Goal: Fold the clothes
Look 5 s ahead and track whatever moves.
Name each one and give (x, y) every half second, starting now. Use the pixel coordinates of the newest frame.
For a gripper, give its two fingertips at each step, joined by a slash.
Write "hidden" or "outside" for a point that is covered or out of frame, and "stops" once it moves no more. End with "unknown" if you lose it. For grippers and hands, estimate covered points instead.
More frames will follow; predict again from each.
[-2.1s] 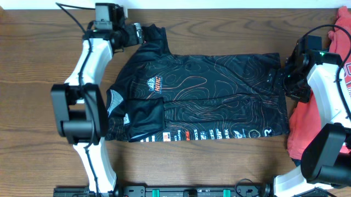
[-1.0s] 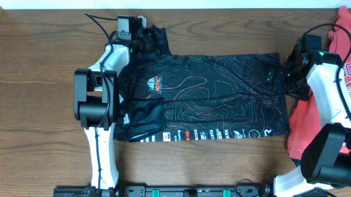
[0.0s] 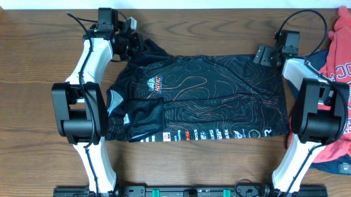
black patterned jersey: (197, 96) (197, 96) (197, 97) (196, 103) (194, 113) (194, 116) stops
robot's left gripper: (148, 50)/(148, 50) (148, 54)/(148, 54) (148, 56)/(148, 55) (143, 67)/(143, 67) (135, 91)/(136, 91) (130, 102)/(131, 102) (132, 97)/(133, 97) (141, 94)/(142, 94) (137, 115)/(137, 115) (139, 122)/(140, 122) (135, 110)/(144, 108)
robot's right gripper: (260, 53)/(282, 59) (263, 52)/(282, 58) (273, 55)/(273, 55) (274, 68)/(274, 68) (288, 91)/(288, 91) (290, 101)/(290, 101) (290, 97)/(291, 98) (286, 102)/(288, 102) (287, 102)/(290, 103) stops

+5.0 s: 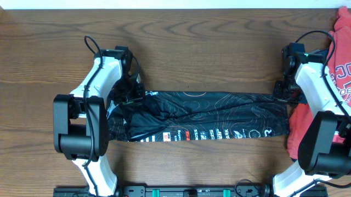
robot's left gripper: (135, 110)/(144, 108) (138, 109)/(140, 108) (123, 101)/(139, 96) (122, 104)/(128, 102) (121, 107)/(121, 106) (110, 115)/(115, 113) (110, 105)/(118, 101) (125, 114)/(135, 110) (135, 116)/(136, 116) (128, 102)/(128, 101) (121, 116)/(131, 113)

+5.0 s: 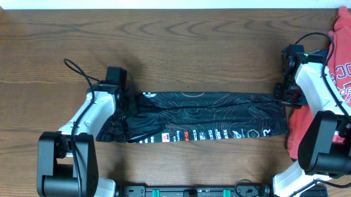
black patterned jersey: (192, 117) (192, 117) (192, 117) (192, 117) (192, 116) (190, 116) (188, 116) (184, 116) (179, 116) stops
robot's left gripper: (121, 116)/(131, 113) (112, 114)/(128, 109) (100, 112)/(117, 105) (100, 113)/(117, 105) (100, 113)/(117, 105) (100, 114)/(117, 106) (98, 115)/(118, 106) (98, 118)/(119, 109) stops
robot's right gripper: (284, 106)/(293, 108) (279, 107)/(296, 110) (274, 104)/(297, 107) (266, 114)/(289, 114) (268, 112)/(278, 112) (275, 113)/(275, 113) (265, 100)/(265, 100) (229, 105)/(230, 105) (212, 111)/(213, 111) (193, 114)/(200, 112) (204, 108)/(212, 107)

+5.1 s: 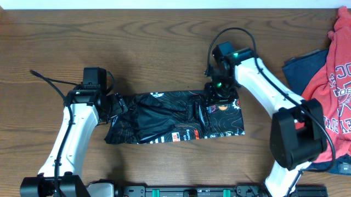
robot's left gripper: (99, 119)/(121, 108) (99, 119)/(121, 109) (99, 119)/(121, 109) (99, 119)/(121, 109) (99, 119)/(121, 109) (99, 119)/(121, 109) (104, 120)/(128, 110) (119, 122)/(141, 116) (112, 119)/(135, 115) (109, 119)/(133, 115) (122, 119)/(135, 116)
robot's right gripper: (206, 105)/(216, 105) (203, 108)/(214, 107) (177, 117)/(189, 112) (207, 105)/(223, 101) (193, 117)/(207, 112) (182, 119)/(193, 114) (221, 97)/(245, 95) (227, 96)/(252, 95) stops

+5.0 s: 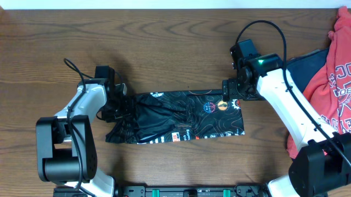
black patterned jersey: (177, 117) (173, 116) (158, 113) (169, 113) (180, 113) (189, 114) (193, 114) (194, 113) (194, 113) (196, 113) (206, 113)
robot's left gripper: (122, 119)/(135, 116) (121, 112)/(124, 111) (100, 105)/(101, 105) (145, 100)/(145, 99) (184, 97)/(185, 97) (196, 100)/(197, 99) (211, 106)/(229, 107) (157, 90)/(174, 85) (144, 89)/(161, 82) stops
robot's right gripper: (228, 96)/(252, 96) (230, 97)/(254, 97) (246, 95)/(271, 98) (258, 96)/(284, 100) (258, 97)/(284, 101) (258, 98)/(284, 101) (250, 99)/(277, 101) (217, 96)/(241, 93) (197, 104)/(216, 99) (215, 106)/(215, 106) (235, 106)/(246, 106)

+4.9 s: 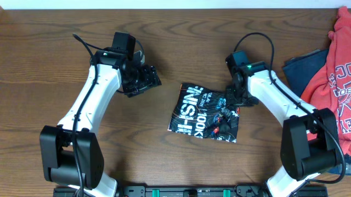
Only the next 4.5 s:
black patterned jersey: (206, 113) (206, 113) (206, 113) (209, 113) (209, 113) (209, 113) (209, 114) (208, 115) (168, 87) (94, 72)
robot's left gripper: (144, 91)/(160, 84) (143, 91)/(160, 84) (143, 91)/(160, 84) (143, 91)/(160, 84) (164, 71)/(182, 71) (168, 84)/(188, 84) (180, 88)/(196, 88) (192, 94)/(192, 94) (142, 70)/(142, 70) (49, 73)/(50, 73)
robot's right gripper: (233, 103)/(244, 103) (233, 110)/(247, 110) (229, 128)/(230, 128) (243, 133)/(246, 133) (243, 109)/(249, 110) (233, 112)/(238, 113) (233, 115)/(238, 115) (234, 115)/(239, 116) (235, 115)/(240, 116) (236, 115)/(242, 116)

